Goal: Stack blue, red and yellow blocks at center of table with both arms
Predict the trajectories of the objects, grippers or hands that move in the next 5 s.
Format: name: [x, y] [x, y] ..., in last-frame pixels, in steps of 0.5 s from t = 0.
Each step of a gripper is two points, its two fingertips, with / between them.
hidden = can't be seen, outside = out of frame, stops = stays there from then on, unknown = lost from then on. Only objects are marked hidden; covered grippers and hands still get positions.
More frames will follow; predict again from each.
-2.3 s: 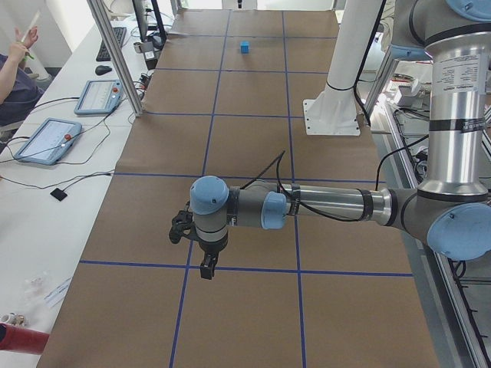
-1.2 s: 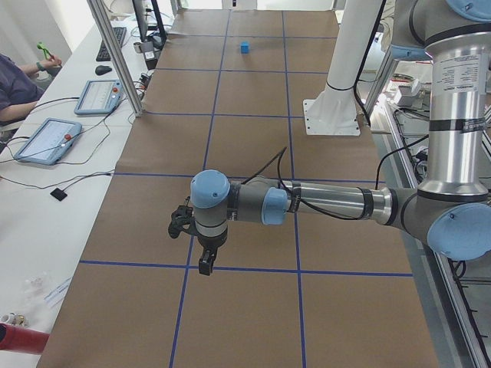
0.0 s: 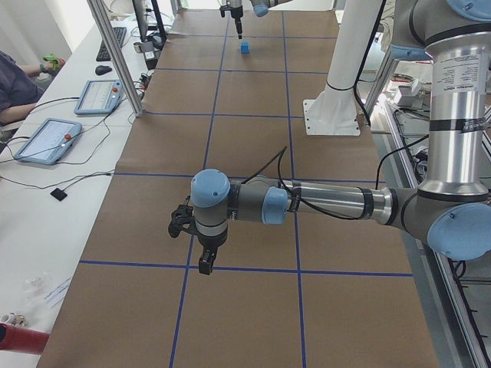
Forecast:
blue block: [245, 48] [245, 48] [245, 48] [245, 48] [242, 47] [237, 46] [233, 48] [234, 68] [235, 89] [235, 105] [235, 108]
robot's left gripper: [209, 270]/[218, 243] [208, 269]/[218, 243] [208, 269]/[218, 242] [208, 269]/[217, 242] [207, 268]/[217, 241] [206, 267]/[216, 240] [204, 251]/[215, 226] [208, 253]/[219, 227] stops
robot's right gripper: [241, 40]/[239, 34] [243, 44]/[242, 37] [245, 47]/[243, 40] [246, 50]/[245, 43] [245, 50]/[244, 46] [238, 43]/[237, 39] [233, 51]/[232, 47] [237, 79]/[237, 74] [236, 102]/[237, 97] [234, 109]/[235, 103] [234, 111]/[235, 106]

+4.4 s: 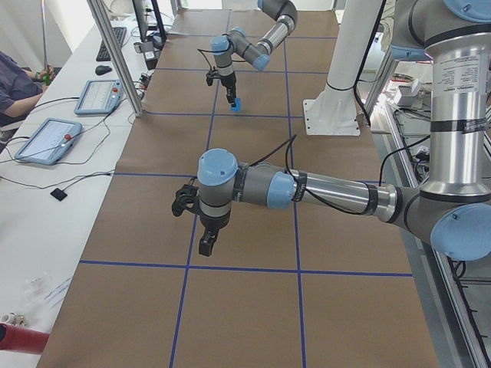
red block: hidden hidden hidden hidden hidden [261, 195] [261, 195] [261, 195] [260, 194] [262, 185] [261, 169]
robot's left gripper: [208, 252]/[219, 227] [208, 252]/[219, 227] [208, 253]/[219, 228] [208, 238]/[216, 213] [226, 192]/[226, 171] [244, 190]/[240, 171] [259, 195]/[254, 178] [259, 199]/[254, 183] [257, 202]/[253, 186] [257, 198]/[254, 188] [256, 175]/[255, 166]
robot's right gripper: [235, 108]/[235, 102] [234, 111]/[235, 105] [233, 114]/[234, 107] [227, 105]/[229, 96] [221, 71]/[223, 63] [223, 51]/[222, 43] stops

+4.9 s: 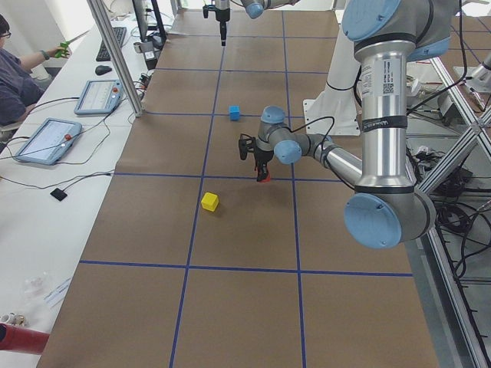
red block: [263, 175] [248, 138] [232, 102] [231, 99] [231, 101] [232, 103] stops
robot's left gripper: [259, 182]/[257, 172] [241, 136]/[241, 128] [226, 105]/[226, 98] [223, 104]/[224, 98] [226, 107]/[227, 100] [228, 108]/[228, 101] [228, 108]/[228, 102] [231, 109]/[231, 98] [222, 101]/[223, 90] [202, 143]/[211, 131] [202, 190]/[214, 176]
robot's right gripper: [224, 47]/[224, 40] [223, 43]/[223, 36] [222, 28]/[221, 21] [225, 15]/[224, 9] [228, 12]/[227, 6] stops

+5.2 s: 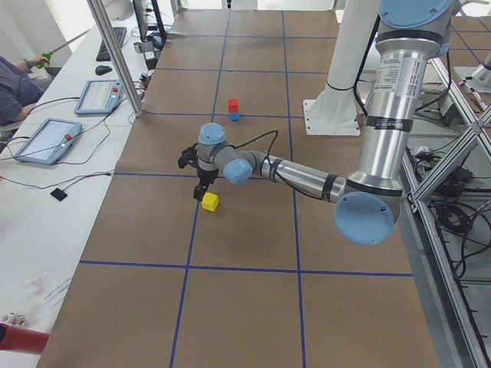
yellow block: [209, 202] [209, 202] [209, 202] [209, 201] [209, 181] [209, 144] [214, 119] [221, 98] [227, 96] [231, 97] [232, 97]
robot's left gripper: [200, 199]/[211, 183] [202, 206]/[211, 190] [207, 206]/[216, 190] [207, 207]/[215, 192] [210, 202]/[215, 193] [207, 159]/[211, 149] [218, 114]/[219, 106] [224, 99]/[224, 92] [228, 101]/[227, 94] [233, 102]/[232, 95] [234, 102]/[233, 95]

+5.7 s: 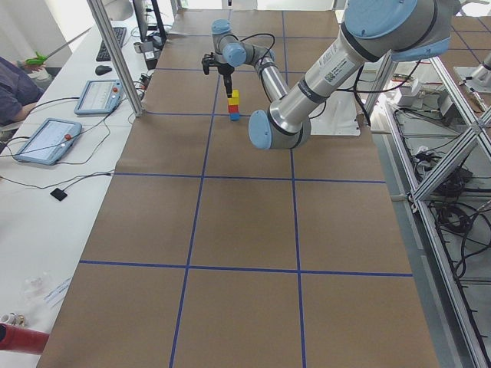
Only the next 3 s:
robot's left gripper: [230, 98]/[229, 86] [224, 112]/[227, 99] [204, 176]/[216, 161] [200, 251]/[212, 227] [203, 269]/[214, 242] stops
robot's right gripper: [231, 7]/[230, 1] [232, 7]/[231, 1] [232, 7]/[231, 1] [238, 7]/[237, 1] [242, 8]/[242, 2] [242, 5]/outside [242, 4]/outside

